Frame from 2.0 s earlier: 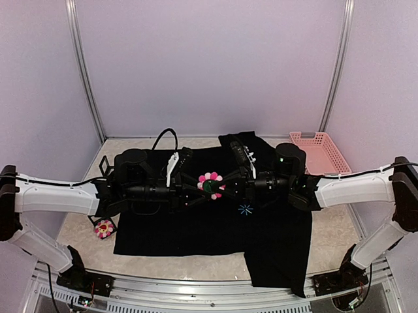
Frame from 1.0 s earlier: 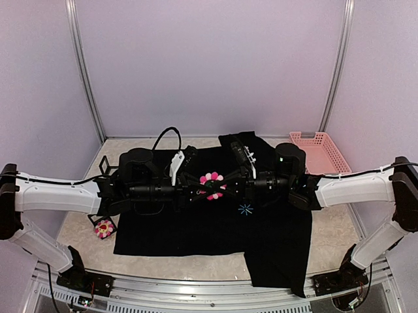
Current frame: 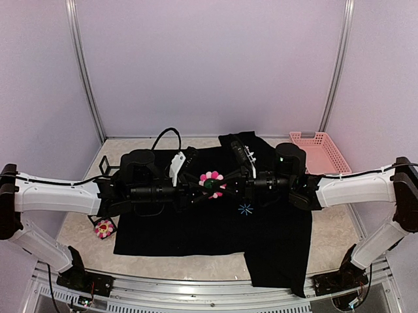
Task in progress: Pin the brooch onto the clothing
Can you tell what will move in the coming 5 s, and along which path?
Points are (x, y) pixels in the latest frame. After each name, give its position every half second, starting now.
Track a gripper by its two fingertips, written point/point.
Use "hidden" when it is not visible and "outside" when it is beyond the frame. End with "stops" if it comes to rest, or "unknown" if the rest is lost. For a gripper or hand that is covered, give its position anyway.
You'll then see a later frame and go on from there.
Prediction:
pink flower brooch: (212, 185) (213, 184) (213, 184) (213, 186) (213, 188) (213, 190) (212, 192) (213, 193) stops
robot's left gripper: (208, 185)/(213, 191) (208, 184)/(211, 190) (207, 183)/(211, 188) (210, 188)/(212, 190) (209, 186)/(211, 189) (206, 185)/(208, 189) (202, 176)/(205, 181) (204, 185)/(207, 193) (209, 192)/(211, 197) stops
robot's right gripper: (213, 187)/(213, 186) (213, 186)/(213, 185) (213, 186)/(214, 185) (214, 189)/(214, 188) (214, 189)/(214, 188) (213, 190)/(213, 190) (213, 195)/(213, 194) (214, 198)/(214, 197) (214, 197)/(214, 196) (215, 199)/(215, 196) (219, 202)/(217, 191)

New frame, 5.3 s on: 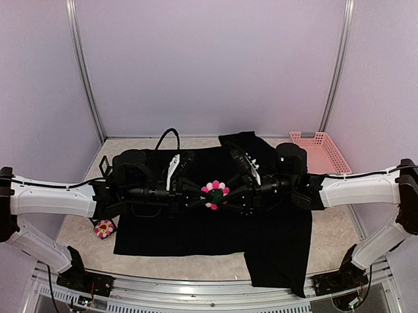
pink flower brooch: (216, 195) (215, 196) (215, 196) (215, 196) (214, 196) (218, 197) (218, 196) (212, 189) (208, 185) stops
robot's left gripper: (212, 195)/(212, 197) (212, 197)/(212, 199) (213, 198)/(213, 199) (212, 198)/(212, 200) (213, 198)/(213, 200) (215, 200)/(215, 202) (215, 197)/(215, 198) (208, 187)/(208, 189) (205, 187)/(205, 189) stops
robot's right gripper: (217, 203)/(215, 194) (216, 201)/(214, 195) (215, 200)/(214, 196) (215, 199)/(215, 198) (214, 200)/(214, 197) (211, 205)/(211, 197) (225, 197)/(220, 183) (216, 198)/(214, 187) (210, 193)/(209, 186) (205, 197)/(204, 192) (203, 197)/(203, 196)

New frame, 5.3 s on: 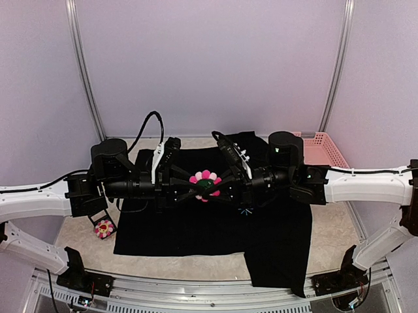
pink flower brooch: (205, 186) (204, 183) (206, 215) (216, 233) (220, 240) (220, 240) (220, 240) (220, 240) (220, 242) (220, 241) (219, 238)
robot's left gripper: (202, 182)/(204, 189) (197, 182)/(199, 191) (191, 199)/(193, 207) (178, 199)/(184, 203) (176, 200)/(183, 203) (165, 201)/(173, 204) (164, 202)/(171, 205) (165, 205)/(173, 208) stops
robot's right gripper: (202, 195)/(202, 193) (202, 193)/(202, 192) (208, 222)/(208, 221) (223, 247)/(224, 246) (231, 219)/(234, 217) (215, 232)/(220, 230) (216, 238)/(222, 236) (220, 241)/(224, 240) (220, 247)/(225, 246) (223, 249)/(224, 248) (220, 237)/(220, 236)

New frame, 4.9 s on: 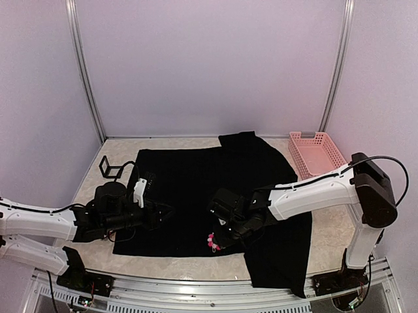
pink flower brooch: (219, 240) (218, 226) (210, 177) (197, 169) (185, 171) (186, 169) (188, 169) (194, 173) (201, 185) (202, 188) (203, 190)
robot's left gripper: (167, 206)/(175, 209) (173, 198)/(181, 201) (175, 171)/(182, 180) (189, 171)/(193, 185) (190, 170)/(193, 175) (188, 168)/(190, 171) (189, 170)/(189, 171) (195, 174)/(196, 175) (202, 186)/(203, 187) (204, 189)/(204, 191) (205, 191)/(205, 192)
robot's right gripper: (220, 239)/(221, 239) (220, 226)/(220, 226) (215, 178)/(215, 178) (202, 169)/(202, 169) (190, 174)/(190, 173) (191, 171)/(192, 170) (191, 175)/(193, 171) (212, 170)/(215, 152) (206, 185)/(204, 168) (205, 189)/(202, 173) (202, 187)/(201, 175)

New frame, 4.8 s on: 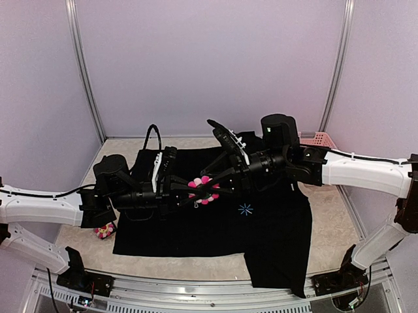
pink flower brooch: (203, 190) (203, 190) (203, 192) (204, 195) (204, 197) (204, 191) (203, 186) (202, 181) (198, 177) (192, 170) (189, 168)
robot's left gripper: (205, 190)/(205, 192) (204, 191)/(204, 192) (203, 192)/(204, 193) (207, 194)/(207, 195) (206, 198)/(206, 199) (202, 190)/(203, 195) (199, 178)/(200, 189) (198, 186)/(199, 190) (198, 188)/(198, 189) (191, 173)/(191, 174) (188, 170)/(189, 171)
robot's right gripper: (203, 189)/(201, 175) (199, 187)/(200, 175) (203, 189)/(206, 176) (209, 192)/(209, 181) (207, 197)/(206, 193) (206, 193)/(206, 192) (206, 184)/(206, 183) (206, 180)/(206, 179) (203, 184)/(203, 183) (209, 170)/(212, 167) (196, 182)/(198, 179)

